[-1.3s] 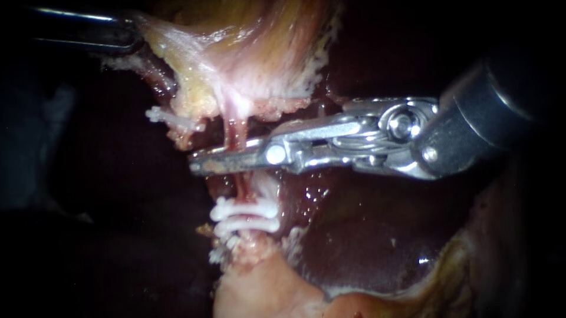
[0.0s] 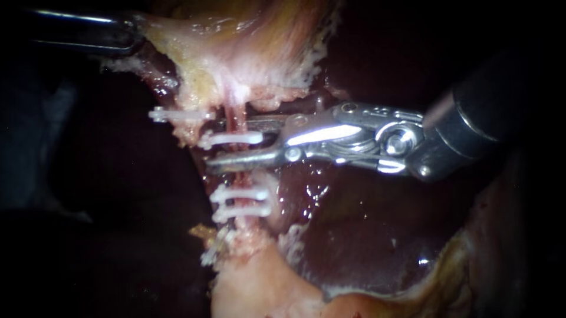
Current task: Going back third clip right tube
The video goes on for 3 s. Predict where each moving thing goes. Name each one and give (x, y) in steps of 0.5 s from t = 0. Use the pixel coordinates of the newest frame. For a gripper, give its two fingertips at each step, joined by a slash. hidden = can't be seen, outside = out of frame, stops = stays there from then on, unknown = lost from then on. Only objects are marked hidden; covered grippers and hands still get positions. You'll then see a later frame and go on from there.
white surgical clip: (232, 139) (232, 139) (232, 139) (232, 139) (239, 140) (255, 144) (268, 147)
yellowish gallbladder: (239, 49) (239, 49) (239, 49) (239, 49) (243, 50) (252, 53) (260, 55)
left gripper: (147, 26)/(142, 48) (146, 27)/(142, 48) (146, 27)/(141, 49) (145, 28)/(141, 49) (156, 35)/(151, 57) (182, 49)/(178, 73) (203, 61)/(199, 86)
right gripper: (206, 126)/(206, 164) (249, 126)/(248, 176) (313, 144)/(313, 202) (352, 153)/(354, 212) (366, 152)/(367, 211) stops

